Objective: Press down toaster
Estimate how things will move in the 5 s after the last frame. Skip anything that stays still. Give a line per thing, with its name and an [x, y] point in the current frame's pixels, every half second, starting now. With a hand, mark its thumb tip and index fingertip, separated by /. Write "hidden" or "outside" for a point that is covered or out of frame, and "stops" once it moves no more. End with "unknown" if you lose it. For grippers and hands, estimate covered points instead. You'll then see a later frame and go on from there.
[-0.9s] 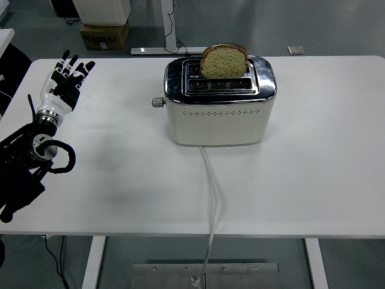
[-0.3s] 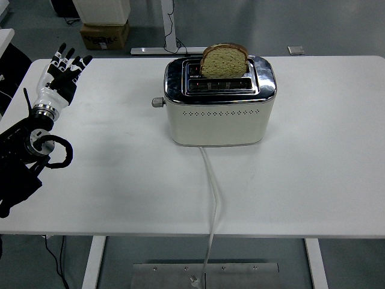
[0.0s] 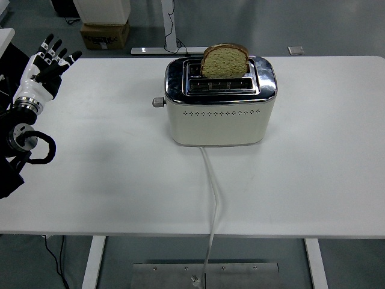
left robot hand: [68, 66]/[52, 34] [71, 40]/[41, 9] [94, 59]/[79, 19] [92, 98]/[88, 51] [97, 126]/[107, 76] [104, 137]/[122, 87] [116, 139]/[137, 89] [122, 144]/[145, 94] [128, 150]/[151, 100] [132, 149]/[154, 99] [135, 152]/[156, 102]

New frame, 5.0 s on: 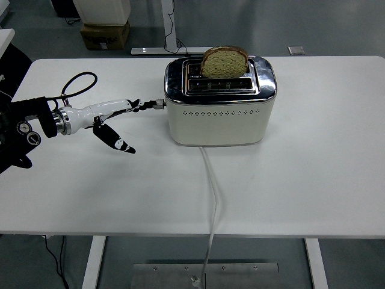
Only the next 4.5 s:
bread slice: [224, 66] [225, 72] [225, 74] [225, 77] [224, 80] [224, 61] stops
silver toaster lever: [159, 104] [159, 108] [159, 110] [160, 112] [161, 116] [158, 102] stops
left robot hand: [135, 152]/[156, 102] [138, 155]/[158, 106] [139, 156]/[159, 108] [141, 158]/[160, 110] [140, 161]/[157, 114] [138, 164]/[153, 118] [134, 157]/[146, 110] [123, 125]/[122, 82] [107, 99]/[101, 59] [91, 91]/[92, 52]

